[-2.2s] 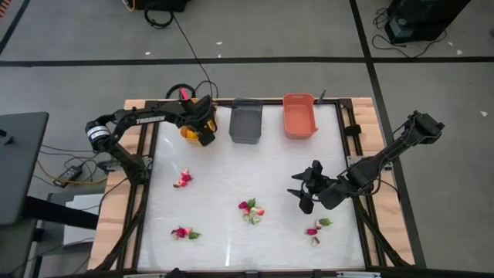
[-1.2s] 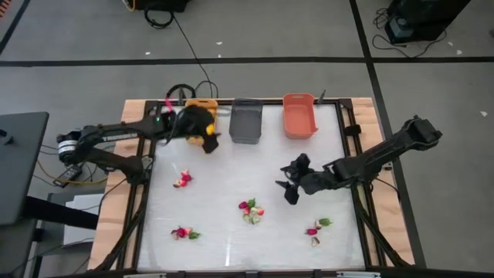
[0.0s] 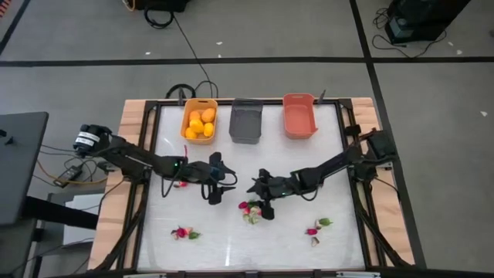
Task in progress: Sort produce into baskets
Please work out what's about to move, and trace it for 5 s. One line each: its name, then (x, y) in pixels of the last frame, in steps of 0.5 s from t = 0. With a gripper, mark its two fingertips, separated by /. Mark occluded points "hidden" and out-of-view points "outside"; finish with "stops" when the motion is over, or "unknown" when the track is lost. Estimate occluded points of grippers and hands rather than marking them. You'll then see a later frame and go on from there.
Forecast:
dark red rosebud: (243, 205) (243, 205) (243, 204) (242, 201) (241, 197) (246, 196) (251, 195) (250, 195) (244, 198) (238, 196) (237, 185)
pale green bud: (247, 218) (248, 218) (250, 227) (252, 239) stops
pink and white bud: (247, 212) (247, 212) (249, 218) (251, 225) stops
robot's left gripper: (236, 174)/(236, 188) (235, 179)/(234, 193) (236, 187)/(234, 200) (237, 189)/(235, 203) (239, 188)/(236, 201) (239, 188)/(237, 200) (239, 188)/(237, 200) (239, 188)/(237, 200) (239, 192)/(236, 204) (240, 190)/(238, 201) (240, 187)/(239, 192)
robot's right gripper: (247, 205)/(247, 193) (244, 207)/(243, 196) (242, 211)/(242, 202) (239, 199)/(239, 194) (243, 201)/(243, 196) (250, 199)/(251, 192) (252, 200)/(253, 191) (252, 196)/(252, 192) (246, 198)/(246, 197) (240, 195)/(240, 194) (240, 195)/(240, 191)

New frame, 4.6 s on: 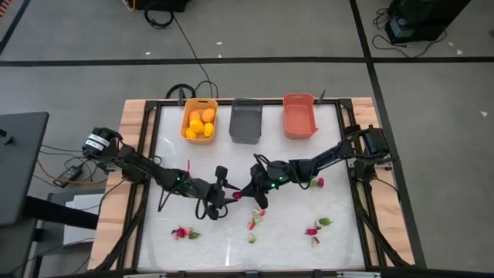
dark red rosebud: (237, 195) (237, 182) (242, 139) (242, 132) (242, 125) hidden (237, 127) stops
robot's left gripper: (240, 190)/(238, 200) (240, 179)/(240, 184) (241, 135)/(243, 139) (239, 120)/(241, 123) (242, 122)/(243, 125) (241, 120)/(244, 126) (232, 120)/(234, 128) (207, 158)/(209, 166) (196, 159)/(198, 167) (191, 159)/(193, 167) (190, 157)/(193, 165)
robot's right gripper: (240, 195)/(240, 194) (244, 195)/(245, 191) (251, 189)/(253, 184) (249, 195)/(251, 190) (249, 200)/(250, 195) (247, 188)/(248, 183) (243, 180)/(245, 174) (231, 176)/(232, 167) (205, 181)/(206, 171) (194, 185)/(195, 176) (195, 183)/(195, 177)

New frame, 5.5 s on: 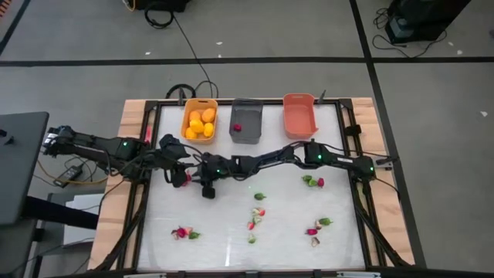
dark red rosebud: (187, 178) (187, 178) (191, 176) (203, 176) (214, 178) (215, 178) (216, 178) (220, 170) (226, 148) (233, 126) (236, 122)
robot's left gripper: (190, 157)/(193, 165) (190, 156)/(193, 164) (190, 156)/(193, 164) (195, 164)/(198, 172) (208, 175)/(209, 185) (213, 172)/(215, 185) (216, 177)/(217, 188) (217, 173)/(218, 176) (225, 158)/(226, 161) (232, 120)/(234, 124) (237, 120)/(238, 126)
robot's right gripper: (192, 181)/(192, 176) (193, 180)/(193, 177) (196, 176)/(196, 176) (211, 177)/(211, 177) (221, 178)/(221, 178) (223, 182)/(223, 177) (225, 183)/(225, 174) (233, 180)/(235, 172) (247, 178)/(250, 170) stops

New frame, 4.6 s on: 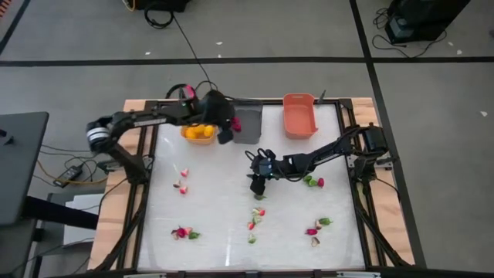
robot's left gripper: (234, 119)/(235, 124) (235, 117)/(237, 124) (209, 139)/(211, 146) (189, 171)/(192, 177) (184, 174)/(186, 180) (188, 173)/(190, 179) (199, 186)/(198, 193) (184, 218)/(183, 225) (182, 229)/(182, 236) (181, 233)/(180, 242) (182, 232)/(180, 241)
robot's right gripper: (247, 176)/(251, 168) (247, 174)/(250, 167) (246, 173)/(249, 165) (242, 171)/(245, 163) (241, 169)/(245, 161) (241, 170)/(245, 162) (241, 170)/(245, 162) (242, 182)/(244, 174) (238, 181)/(240, 172) stops

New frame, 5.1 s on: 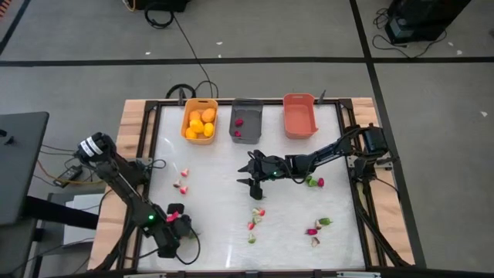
dark red rosebud: (320, 182) (320, 182) hidden hidden hidden hidden hidden hidden hidden (292, 170) (285, 173)
robot's left gripper: (183, 232)/(182, 238) (191, 215)/(191, 217) (210, 175)/(211, 177) (229, 145)/(230, 147) (241, 117)/(242, 119) (247, 110)/(249, 114) (249, 109)/(252, 114) (246, 113)/(249, 118) (247, 115)/(250, 120) (260, 149)/(258, 156) (269, 173)/(266, 179)
robot's right gripper: (237, 181)/(238, 172) (237, 183)/(238, 174) (245, 187)/(246, 179) (264, 189)/(267, 182) (286, 180)/(291, 173) (308, 183)/(313, 178) (319, 187)/(325, 182) (319, 185)/(326, 181) (316, 177)/(318, 176) (285, 176)/(286, 173) (276, 182)/(276, 179)

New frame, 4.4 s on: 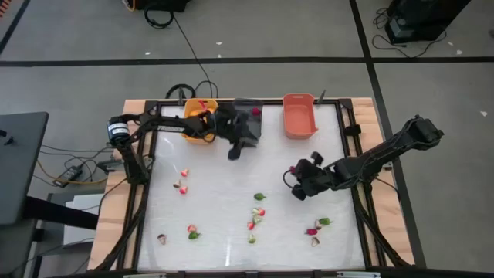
dark red rosebud: (293, 170) (286, 172) (279, 175) (272, 178) (272, 168) (271, 158) (268, 147) (258, 135) (248, 124) stops
robot's left gripper: (258, 141)/(257, 147) (268, 172)/(264, 178) (271, 174)/(268, 181) (276, 172)/(270, 183) (274, 177)/(271, 183) (274, 174)/(272, 179) (268, 137)/(268, 141) (248, 122)/(249, 126) (248, 119)/(250, 126) (250, 121)/(252, 129) (258, 145)/(260, 153)
robot's right gripper: (291, 174)/(293, 171) (276, 182)/(277, 179) (272, 181)/(272, 178) (272, 183)/(272, 180) (271, 184)/(272, 182) (271, 184)/(271, 178) (286, 189)/(289, 183) (296, 197)/(299, 190) (298, 194)/(299, 185) (308, 193)/(310, 184) (312, 224)/(312, 216)

